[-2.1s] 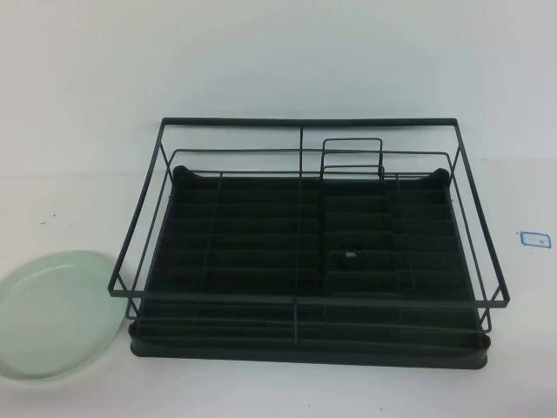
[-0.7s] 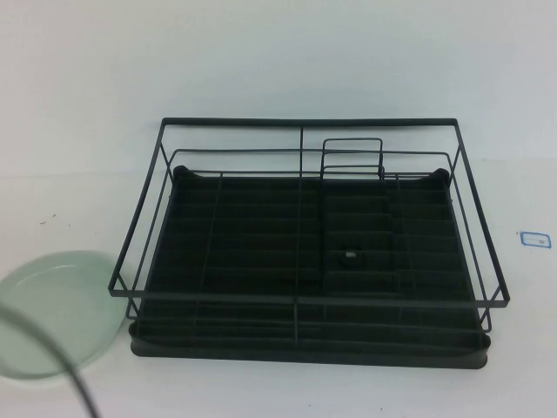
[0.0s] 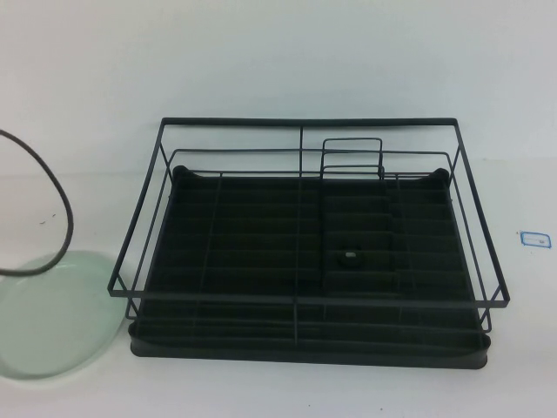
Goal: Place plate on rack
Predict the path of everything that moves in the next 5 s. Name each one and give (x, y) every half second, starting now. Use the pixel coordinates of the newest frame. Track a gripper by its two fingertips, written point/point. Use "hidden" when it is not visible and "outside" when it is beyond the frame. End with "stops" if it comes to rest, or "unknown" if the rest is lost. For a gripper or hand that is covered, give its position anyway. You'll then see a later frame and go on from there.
pale green plate: (54, 314) (54, 314) (49, 304) (90, 227) (163, 103) (379, 118) (454, 126) (457, 107) (460, 77) (376, 158) (374, 183)
robot's left gripper: outside outside outside outside outside (267, 33)/(267, 33) (325, 25)/(326, 25) (317, 11)/(356, 30) (57, 19)/(57, 19) outside outside
robot's right gripper: outside outside outside outside outside outside (555, 121)/outside (511, 105)/(520, 98) (525, 47)/(534, 33) (413, 131)/(417, 118) (405, 156)/(408, 144)

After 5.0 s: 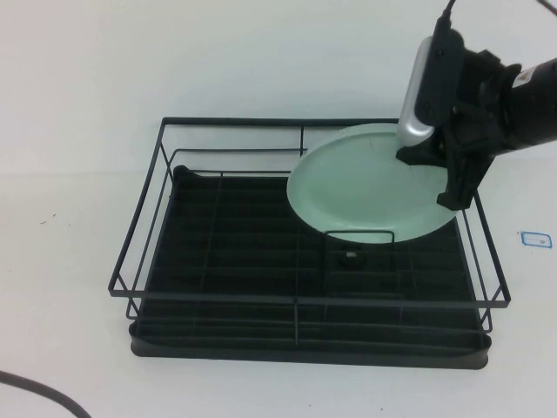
pale green plate: (374, 183) (369, 210) (367, 221) stops
robot's right gripper: (405, 156)/(408, 144) (396, 184)/(399, 171) (400, 165)/(412, 121) (545, 14)/(553, 2) outside outside outside outside outside outside outside

